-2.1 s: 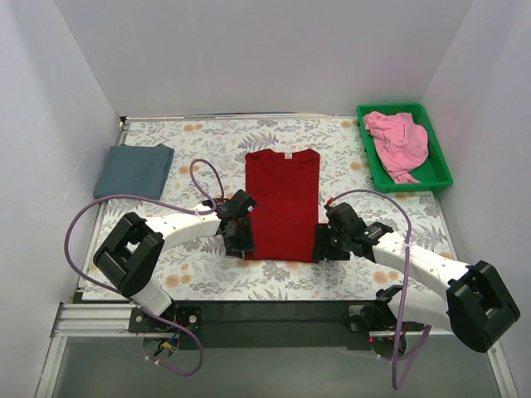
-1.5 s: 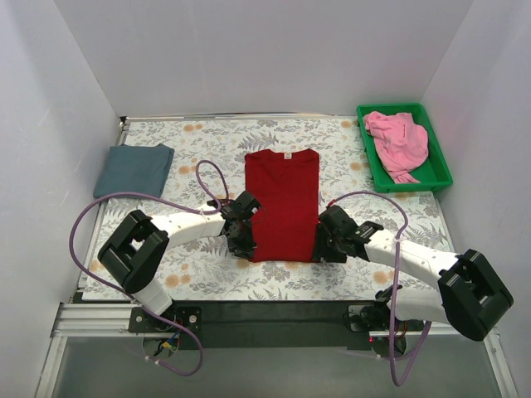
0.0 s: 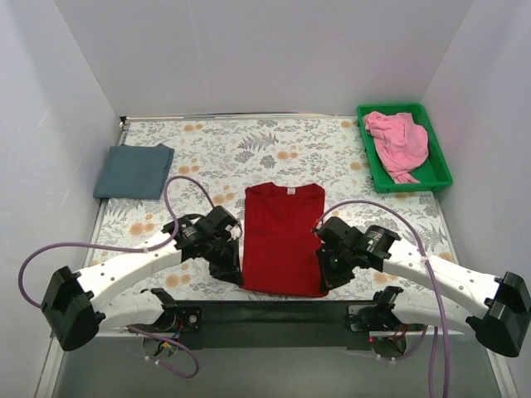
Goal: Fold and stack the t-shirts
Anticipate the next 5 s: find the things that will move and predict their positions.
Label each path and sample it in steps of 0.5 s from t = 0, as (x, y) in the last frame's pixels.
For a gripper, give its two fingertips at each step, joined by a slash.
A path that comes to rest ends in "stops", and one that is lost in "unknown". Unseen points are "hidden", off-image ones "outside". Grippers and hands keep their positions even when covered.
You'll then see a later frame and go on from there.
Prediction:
red t-shirt: (284, 240) (286, 228) (285, 224) (284, 222) (283, 220) (283, 220) (283, 219) (283, 217) (284, 218) (284, 221) (284, 223)
robot's left gripper: (241, 283)/(244, 283) (244, 250)/(247, 249) (242, 216)/(245, 215) (243, 213)/(245, 212) (242, 210)/(246, 208) (237, 204)/(255, 201) (247, 204)/(262, 203) (248, 192)/(271, 192) (257, 223)/(268, 221) (253, 234)/(260, 231) (249, 239)/(256, 236)
robot's right gripper: (321, 290)/(323, 289) (328, 251)/(329, 251) (320, 214)/(321, 213) (314, 203)/(316, 203) (312, 206)/(315, 206) (314, 195)/(326, 193) (296, 201)/(305, 199) (300, 193)/(308, 193) (283, 225)/(287, 226) (296, 236)/(299, 237) (306, 238)/(308, 239)

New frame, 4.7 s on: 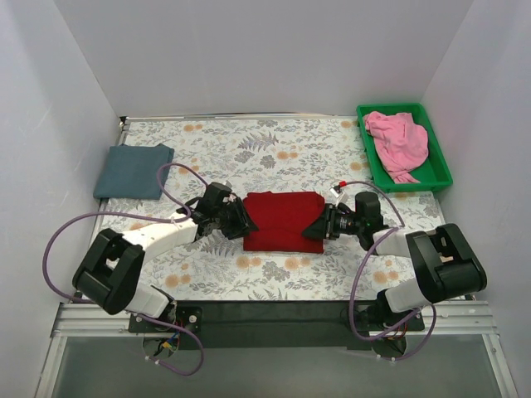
red t-shirt: (284, 222) (284, 223) (283, 223) (282, 222) (282, 222) (282, 222) (284, 221) (287, 218) (284, 219) (278, 219) (229, 192)
robot's left gripper: (250, 234)/(258, 229) (248, 243)/(255, 239) (255, 194)/(264, 190) (246, 196)/(263, 189) (200, 207)/(227, 196) (180, 233)/(208, 220) (185, 231)/(211, 216) (216, 232)/(236, 213) (251, 226)/(268, 208) (256, 221)/(258, 219) (205, 181)/(208, 181)
robot's right gripper: (301, 232)/(304, 232) (307, 235)/(309, 236) (303, 192)/(306, 192) (310, 195)/(315, 196) (258, 228)/(270, 217) (241, 254)/(250, 238) (251, 243)/(252, 241) (256, 225)/(257, 224) (252, 230)/(254, 229) (247, 234)/(252, 228) (260, 235)/(277, 219)

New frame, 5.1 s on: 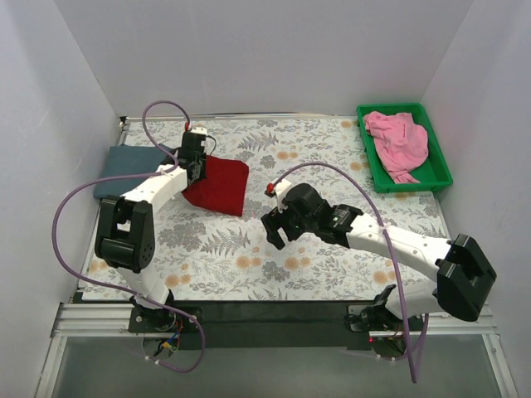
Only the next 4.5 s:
red t-shirt: (217, 186) (180, 166) (163, 165) (150, 166) (144, 170) (141, 170) stops
robot's left gripper: (192, 173)/(195, 174) (161, 145)/(165, 147) (145, 144)/(148, 146) (130, 145)/(134, 146) (120, 161)/(124, 162) (97, 156)/(120, 160) (133, 131)/(158, 128) (172, 149)/(194, 139) (130, 174)/(159, 165) (110, 200)/(140, 188)
robot's right gripper: (268, 238)/(285, 222) (280, 239)/(298, 224) (281, 234)/(299, 219) (282, 234)/(301, 220) (282, 237)/(301, 222) (283, 237)/(301, 222) (314, 214)/(341, 208) (380, 181)/(416, 190) (406, 182)/(448, 191) (417, 189)/(461, 198)

